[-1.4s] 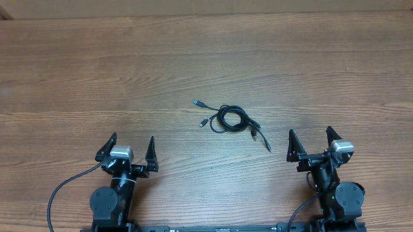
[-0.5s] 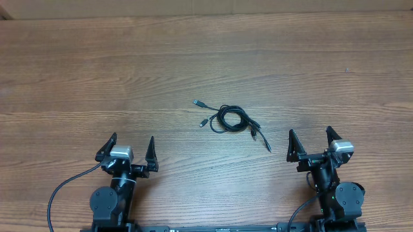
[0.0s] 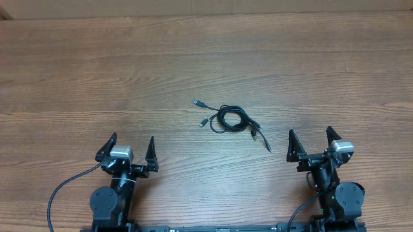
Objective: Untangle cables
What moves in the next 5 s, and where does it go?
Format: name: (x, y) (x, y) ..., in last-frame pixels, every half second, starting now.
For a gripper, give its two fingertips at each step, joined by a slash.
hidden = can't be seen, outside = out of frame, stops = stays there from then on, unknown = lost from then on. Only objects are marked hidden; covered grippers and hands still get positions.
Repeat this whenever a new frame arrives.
robot's left gripper: (117, 135)/(151, 138) (117, 135)/(151, 138) (117, 135)/(151, 138) (117, 135)/(151, 138) (119, 136)/(152, 137) (121, 137)/(153, 138) (121, 140)/(153, 141) (124, 133)/(155, 133) (133, 124)/(164, 126) (164, 119)/(192, 130) (163, 128)/(191, 139)

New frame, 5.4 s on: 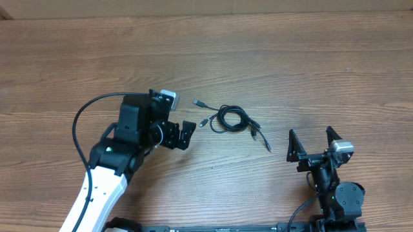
robot's left gripper: (165, 116)/(194, 126) (186, 104)/(209, 113) (207, 100)/(228, 105) (213, 111)/(231, 115) (220, 116)/(227, 117) (223, 116)/(226, 117) (223, 117)/(227, 117) (225, 117)/(225, 117) (225, 117)/(225, 117) (225, 117)/(225, 117) (217, 121)/(217, 121)

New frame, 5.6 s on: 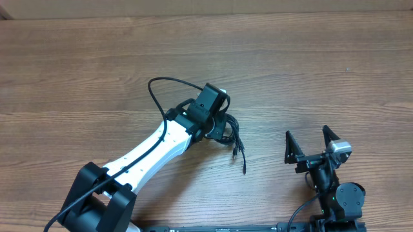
black cable bundle: (226, 130) (228, 127) (228, 127) (227, 126) (226, 126) (234, 127) (244, 127) (250, 125) (250, 122) (253, 123) (255, 125)
robot's left gripper: (214, 123)/(215, 123) (216, 119)/(217, 119) (216, 119)/(216, 119) (214, 118)/(215, 118) (214, 118)/(214, 118) (222, 125)/(222, 125) (237, 117)/(237, 117) (245, 114)/(245, 114) (239, 110)/(239, 110) (244, 111)/(244, 111) (245, 113)/(245, 113)
robot's right gripper: (289, 132)/(322, 127) (288, 133)/(319, 128) (288, 129)/(318, 127) (284, 118)/(314, 118) (277, 115)/(306, 117) (269, 113)/(293, 111) (268, 117)/(279, 118) (262, 124)/(271, 124) (263, 124)/(269, 124) (264, 124)/(268, 124) (269, 128)/(269, 128)

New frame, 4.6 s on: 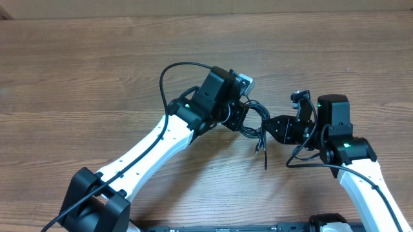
black cable bundle: (254, 123) (256, 126) (245, 121) (251, 123) (257, 125) (260, 124) (260, 122) (259, 122) (259, 124) stops
robot's left gripper: (245, 111)/(245, 111) (246, 115)/(246, 115) (235, 111)/(235, 111) (248, 115)/(248, 115) (257, 120)/(257, 120) (259, 122)/(259, 122) (259, 122)/(259, 122) (254, 120)/(255, 120) stops
robot's right gripper: (264, 124)/(268, 124) (272, 130)/(272, 130) (280, 124)/(282, 125) (264, 124)/(266, 124) (264, 124)/(268, 124) (272, 121)/(274, 121) (268, 114)/(272, 115) (267, 114)/(274, 114) (265, 118)/(273, 118) stops

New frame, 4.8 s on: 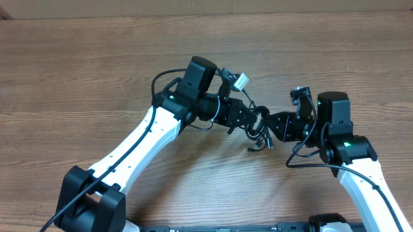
black cable bundle: (256, 126) (258, 126) (255, 128) (240, 123) (217, 112) (214, 108) (235, 119) (245, 127) (245, 125) (241, 124) (242, 128)
robot's left gripper: (255, 119)/(256, 119) (256, 119)/(257, 119) (252, 114)/(252, 114) (237, 107)/(237, 107) (211, 112)/(211, 112) (206, 83)/(206, 83) (237, 96)/(237, 96) (251, 100)/(251, 100) (250, 100)/(250, 100) (237, 96)/(237, 96) (246, 104)/(246, 104)
robot's right gripper: (266, 119)/(269, 119) (265, 117)/(269, 116) (267, 122)/(267, 122) (257, 130)/(257, 130) (252, 121)/(252, 121) (264, 127)/(272, 128) (257, 124)/(265, 123) (259, 122)/(262, 122) (266, 129)/(266, 129) (284, 133)/(290, 135) (261, 126)/(266, 126)

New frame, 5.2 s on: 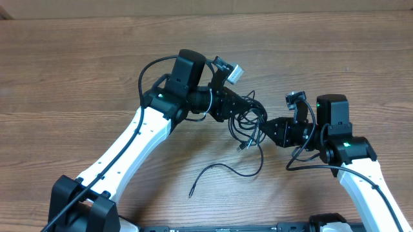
black cable bundle: (245, 131) (252, 129) (241, 134) (236, 140) (230, 138) (217, 138) (211, 142) stops
robot's left gripper: (249, 106)/(249, 106) (248, 106)/(248, 106) (246, 104)/(246, 104) (242, 113)/(243, 113) (231, 104)/(232, 104) (209, 107)/(219, 109) (185, 109)/(201, 111) (176, 110)/(200, 114) (189, 125)/(213, 130) (204, 134)/(208, 135) (187, 93)/(204, 98)
robot's right gripper: (262, 126)/(263, 126) (287, 143)/(287, 143) (275, 129)/(294, 137) (253, 114)/(266, 109) (255, 116)/(255, 116) (251, 124)/(256, 122) (252, 124)/(257, 122) stops

